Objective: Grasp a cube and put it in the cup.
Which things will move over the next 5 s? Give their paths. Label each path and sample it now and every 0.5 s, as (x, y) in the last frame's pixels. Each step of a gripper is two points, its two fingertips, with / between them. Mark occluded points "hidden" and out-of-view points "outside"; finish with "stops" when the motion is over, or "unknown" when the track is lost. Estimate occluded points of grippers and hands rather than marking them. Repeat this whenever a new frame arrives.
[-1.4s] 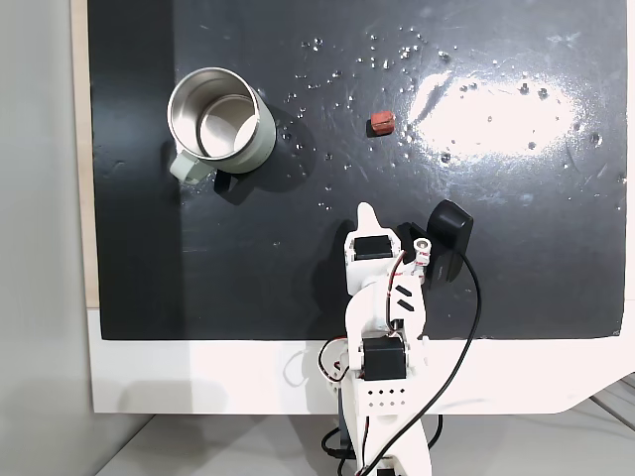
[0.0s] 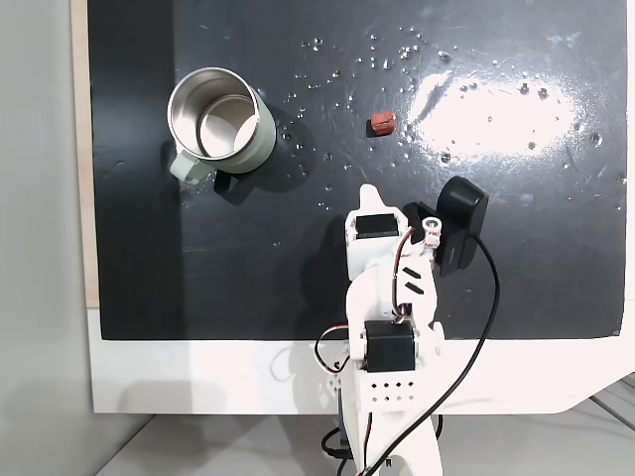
gripper: (372, 191)/(372, 191) (372, 141)/(372, 141) (381, 136)/(381, 136) (385, 127)/(385, 127) (386, 127)/(391, 99) (388, 132)/(397, 90) (388, 137)/(397, 98) (388, 132)/(396, 94) (387, 134)/(393, 107) (387, 136)/(388, 131) (386, 121)/(387, 116)

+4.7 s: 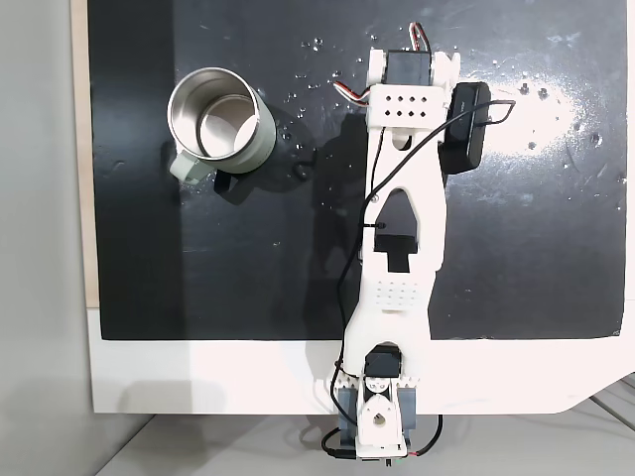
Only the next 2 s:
gripper: (388, 134)/(389, 129) (381, 117)/(382, 111) (385, 121)/(386, 114) (285, 102)/(283, 95) (244, 95)/(241, 89)

